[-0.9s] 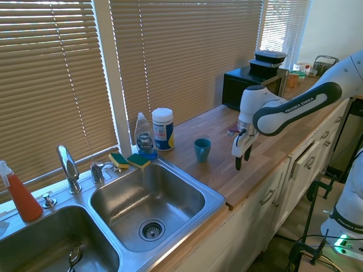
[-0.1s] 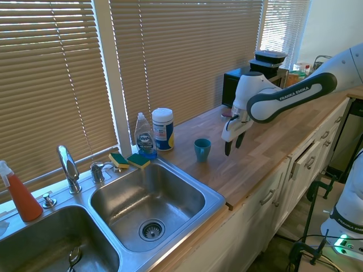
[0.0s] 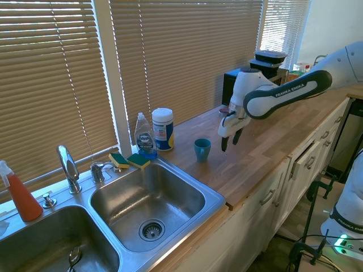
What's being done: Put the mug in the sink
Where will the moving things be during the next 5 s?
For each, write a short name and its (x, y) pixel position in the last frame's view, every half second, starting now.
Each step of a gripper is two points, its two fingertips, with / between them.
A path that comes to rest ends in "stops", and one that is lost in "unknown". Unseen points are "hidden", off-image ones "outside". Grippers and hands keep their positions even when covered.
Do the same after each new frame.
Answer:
teal mug: (202, 150) (202, 150) (202, 150) (202, 150) (202, 150) (202, 150) (197, 150) (179, 151) (162, 163) (144, 189) (144, 199)
gripper: (236, 146)/(226, 152) (221, 134)/(208, 138) (213, 138)/(200, 141) (212, 145)/(200, 149) (212, 148)/(199, 152) (208, 150)/(203, 151) (203, 151)/(203, 151) (184, 151)/(184, 151) (166, 164)/(165, 164) (149, 189)/(149, 189) (149, 199)/(149, 199)

